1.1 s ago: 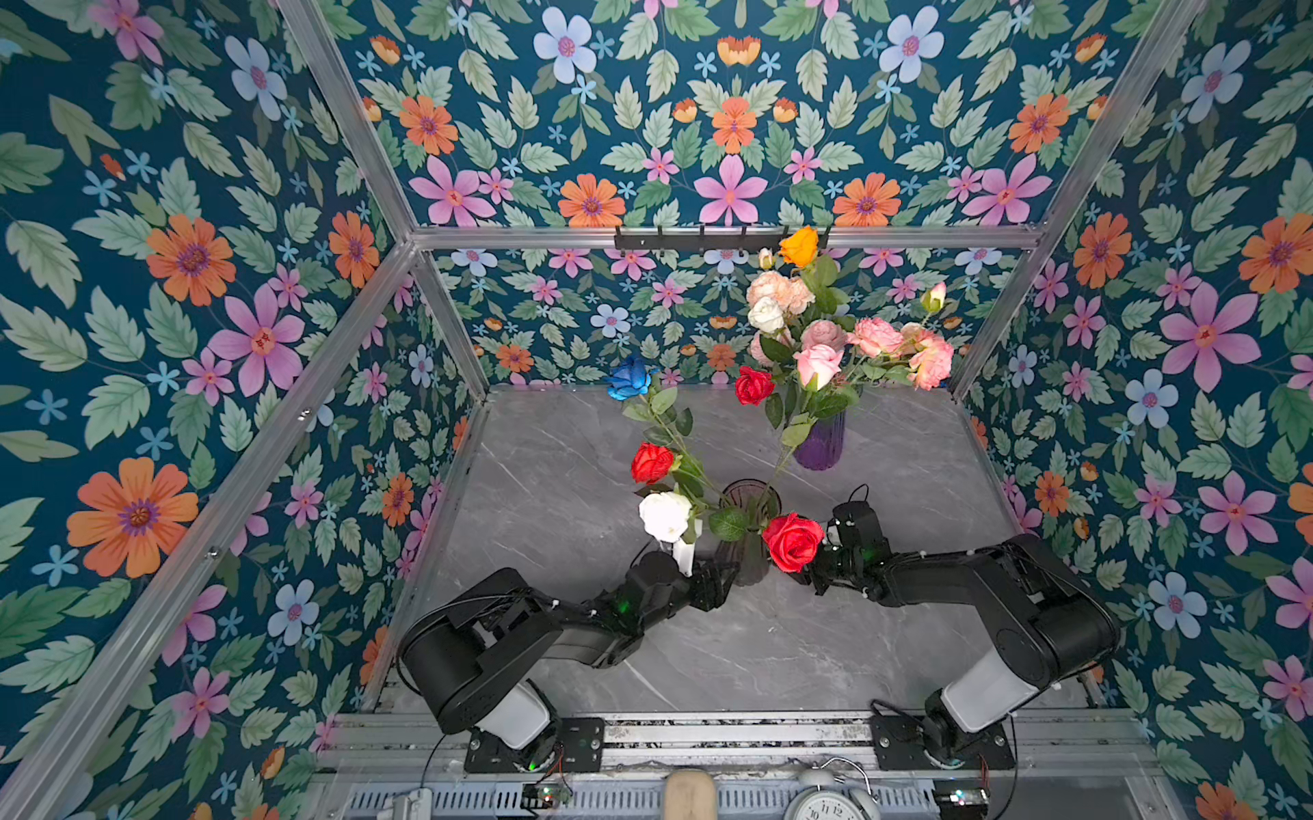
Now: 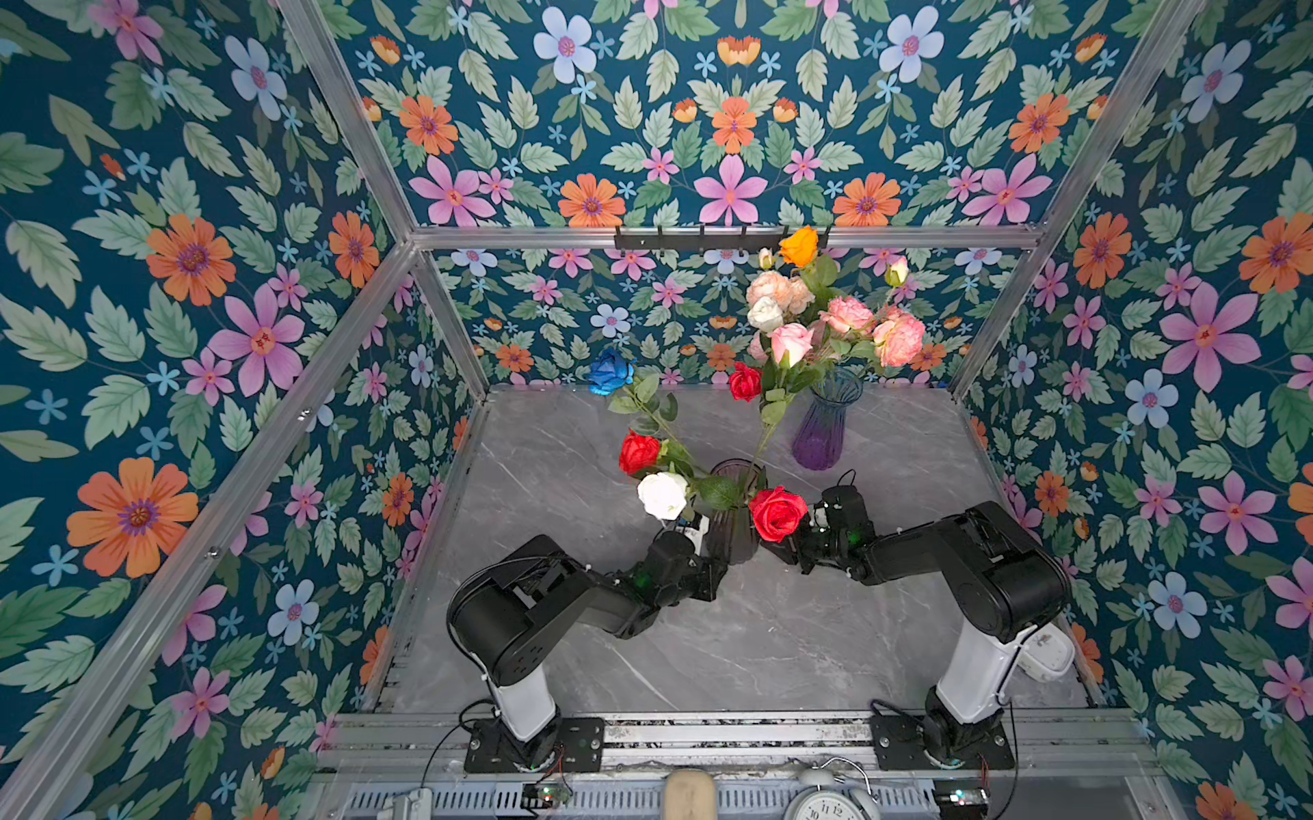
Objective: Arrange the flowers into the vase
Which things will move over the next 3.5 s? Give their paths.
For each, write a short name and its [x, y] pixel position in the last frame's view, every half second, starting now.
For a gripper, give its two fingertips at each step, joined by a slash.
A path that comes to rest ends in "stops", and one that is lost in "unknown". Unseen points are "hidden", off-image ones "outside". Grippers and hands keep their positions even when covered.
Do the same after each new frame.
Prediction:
smoky ribbed glass vase: [734, 512] [734, 479] [734, 458] stops
bunch of red, white and blue roses: [687, 459] [684, 401] [687, 360] stops
pink flower spray: [847, 342] [868, 346] [882, 348] stops
robot's left gripper: [717, 564]/[725, 566] [716, 531]/[724, 531] [714, 506]/[721, 505] [683, 512]/[694, 511] [574, 490]/[627, 486] [516, 541]/[572, 532] [477, 536]/[532, 511] [505, 512]/[558, 499]
robot's right gripper: [761, 533]/[764, 540] [763, 507]/[765, 515] [756, 499]/[758, 507] [767, 512]/[770, 521] [861, 467]/[908, 484] [875, 517]/[930, 520] [899, 491]/[951, 504] [892, 497]/[942, 509]

